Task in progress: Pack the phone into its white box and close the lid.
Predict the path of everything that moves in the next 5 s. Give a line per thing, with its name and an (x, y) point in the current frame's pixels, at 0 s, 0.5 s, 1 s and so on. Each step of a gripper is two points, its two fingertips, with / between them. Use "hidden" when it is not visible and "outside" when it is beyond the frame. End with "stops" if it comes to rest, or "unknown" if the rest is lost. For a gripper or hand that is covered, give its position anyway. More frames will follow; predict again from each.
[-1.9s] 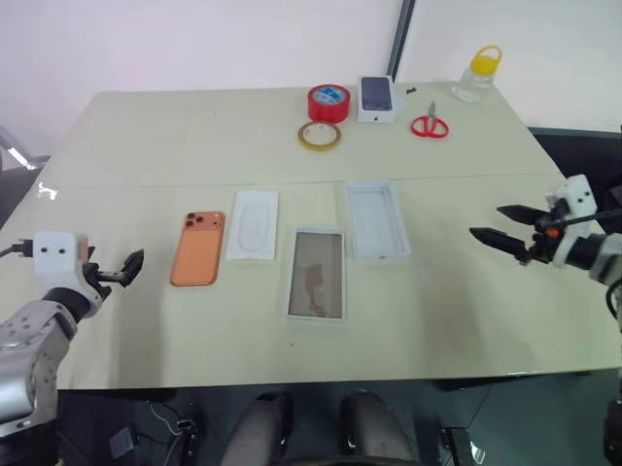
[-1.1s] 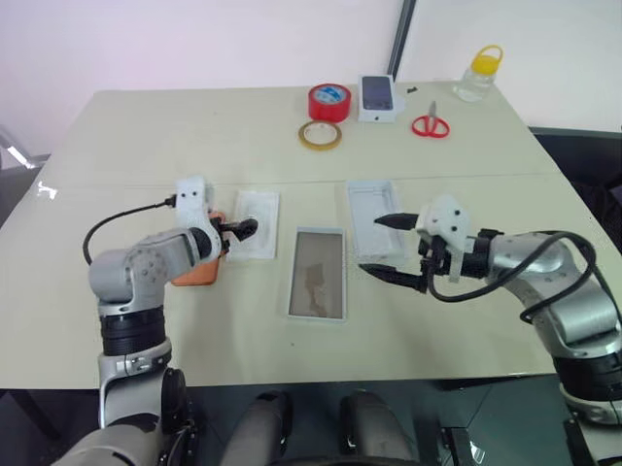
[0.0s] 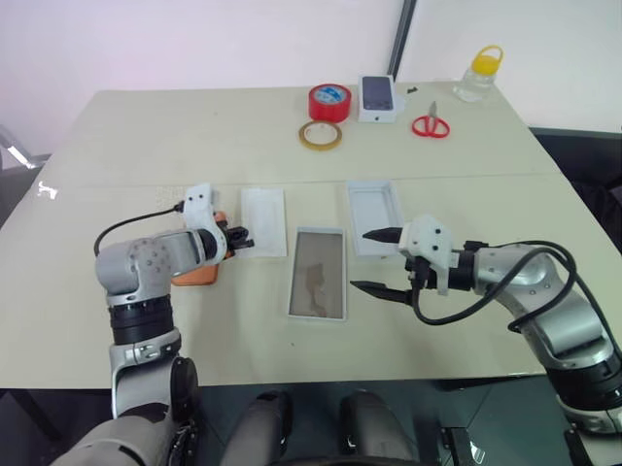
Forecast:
white insert tray: (262, 222) (246, 204) (252, 215) (253, 203) (279, 211) (306, 240) (309, 247) (309, 252) (307, 252) (306, 253) (312, 251)
white box base with brown interior: (317, 274) (317, 274) (321, 269) (312, 255) (311, 252) (310, 252) (308, 252) (309, 255) (307, 255) (306, 256) (312, 254)
left gripper: (254, 242)/(252, 245) (231, 213)/(230, 218) (236, 221)/(234, 226) (237, 211)/(234, 216) (262, 219)/(259, 223) (290, 246)/(287, 252) (311, 244)/(304, 253) (300, 231)/(296, 243) (249, 245)/(263, 265) (207, 260)/(234, 286) (210, 256)/(238, 282)
right gripper: (363, 236)/(350, 282) (336, 271)/(328, 318) (320, 302)/(315, 316) (309, 291)/(305, 297) (315, 262)/(314, 301) (348, 241)/(342, 286) (351, 228)/(343, 273) (341, 222)/(333, 261) (318, 227)/(314, 248) (302, 232)/(301, 239) (315, 237)/(313, 244)

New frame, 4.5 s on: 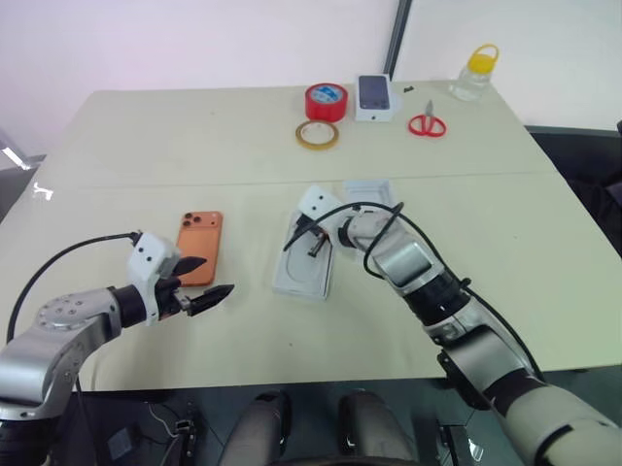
white insert tray: (306, 253) (312, 251) (315, 251) (314, 252) (309, 256) (302, 263) (302, 264) (301, 265) (300, 265) (304, 263) (305, 263)
orange phone: (196, 249) (196, 249) (198, 249) (198, 249) (198, 249) (198, 249) (198, 249) (194, 249) (210, 249) (228, 250) (231, 248)
left gripper: (207, 260)/(234, 286) (210, 256)/(238, 282) (213, 255)/(241, 281) (218, 264)/(244, 292) (223, 274)/(245, 308) (218, 271)/(241, 303) (189, 243)/(220, 261) (184, 236)/(188, 245) (218, 240)/(209, 248) (239, 244)/(228, 253) (244, 242)/(235, 253)
right gripper: (302, 232)/(301, 239) (315, 237)/(313, 244) (301, 267)/(299, 272) (307, 273)/(305, 286) (311, 288)/(308, 295) (308, 292)/(305, 299) (288, 248)/(285, 262) (253, 252)/(251, 261) (241, 260)/(239, 267) (246, 262)/(244, 269) (247, 264)/(245, 270)

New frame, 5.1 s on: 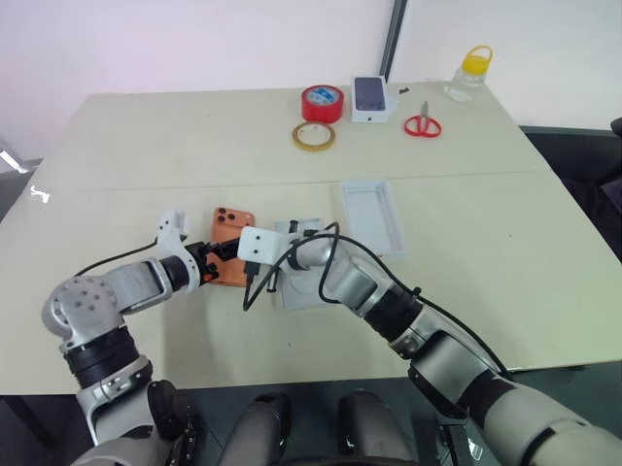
orange phone: (230, 248) (228, 249) (253, 252) (277, 255) (299, 258) (305, 261) (305, 262) (304, 262) (308, 262) stops
left gripper: (245, 242)/(236, 252) (239, 243)/(235, 250) (260, 248)/(256, 256) (281, 253)/(277, 261) (302, 253)/(295, 264) (312, 255)/(304, 265) (316, 257)/(309, 268) (212, 264)/(237, 295) (210, 262)/(230, 299) (221, 250)/(241, 281) (246, 241)/(253, 251)
right gripper: (247, 264)/(245, 271) (246, 265)/(244, 272) (279, 248)/(280, 257) (312, 230)/(315, 243) (338, 217)/(344, 231) (336, 219)/(341, 234) (335, 219)/(340, 234) (282, 256)/(281, 260) (268, 262)/(266, 267) (292, 249)/(291, 255) (342, 238)/(343, 243)

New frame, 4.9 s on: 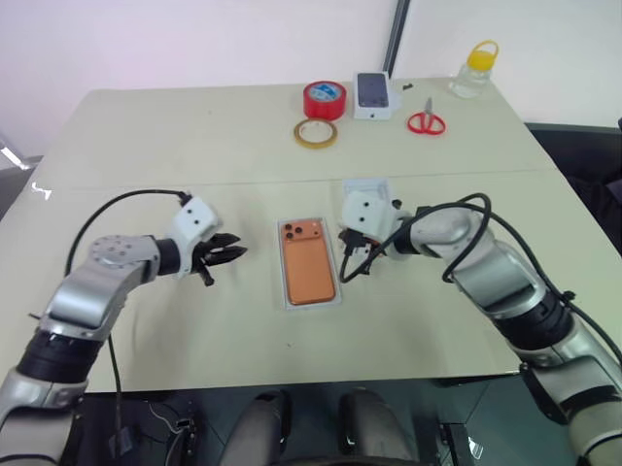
white insert tray: (310, 262) (321, 264) (332, 266) (354, 274) (357, 277) (354, 278) (356, 279) (349, 278) (347, 278) stops
white box base with brown interior: (310, 264) (321, 266) (332, 268) (354, 276) (357, 279) (354, 281) (356, 282) (350, 281) (348, 281) stops
orange phone: (308, 262) (320, 264) (332, 266) (354, 274) (357, 278) (354, 279) (356, 280) (349, 278) (347, 278) stops
white box lid with orange phone picture: (374, 218) (379, 220) (384, 221) (395, 222) (397, 222) (393, 221) (395, 221) (391, 219) (382, 209) (323, 194) (294, 260)
left gripper: (240, 239)/(248, 249) (269, 249)/(275, 259) (297, 260)/(302, 269) (323, 270)/(327, 279) (326, 272)/(331, 283) (310, 274)/(315, 283) (272, 262)/(276, 273) (266, 257)/(270, 269) (266, 254)/(270, 266) (254, 235)/(260, 245) (258, 237)/(262, 249)
right gripper: (340, 234)/(342, 240) (348, 252)/(348, 257) (355, 269)/(354, 275) (377, 280)/(375, 286) (383, 284)/(381, 290) (392, 280)/(390, 286) (363, 234)/(369, 239) (361, 222)/(370, 227) (355, 212)/(362, 215) (315, 197)/(319, 201) (278, 250)/(284, 255)

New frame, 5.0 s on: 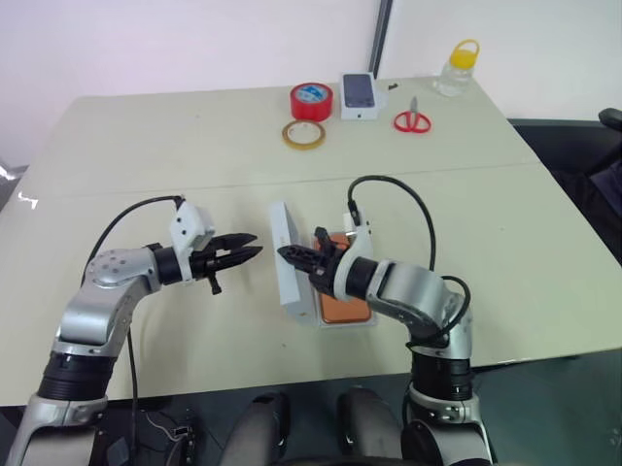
white box base with brown interior: (343, 281) (347, 281) (348, 281) (354, 281) (356, 282) (356, 282) (357, 282) (356, 282) stops
white box lid with orange phone picture: (294, 260) (320, 265) (325, 268) (330, 268) (337, 270) (346, 273) (355, 276) (355, 278) (353, 279) stops
left gripper: (258, 237)/(262, 249) (305, 247)/(309, 259) (312, 239)/(316, 251) (289, 246)/(295, 256) (299, 254)/(303, 265) (309, 261)/(313, 272) (319, 268)/(324, 279) (319, 270)/(324, 281) (317, 271)/(322, 282) (323, 265)/(326, 276) (330, 257)/(332, 267)
right gripper: (278, 250)/(284, 255) (333, 221)/(339, 227) (383, 225)/(382, 238) (379, 243)/(381, 253) (376, 253)/(380, 262) (380, 258)/(385, 268) (385, 264)/(390, 274) (384, 268)/(389, 278) (383, 273)/(388, 282) (380, 287)/(382, 294) (376, 303)/(376, 309)

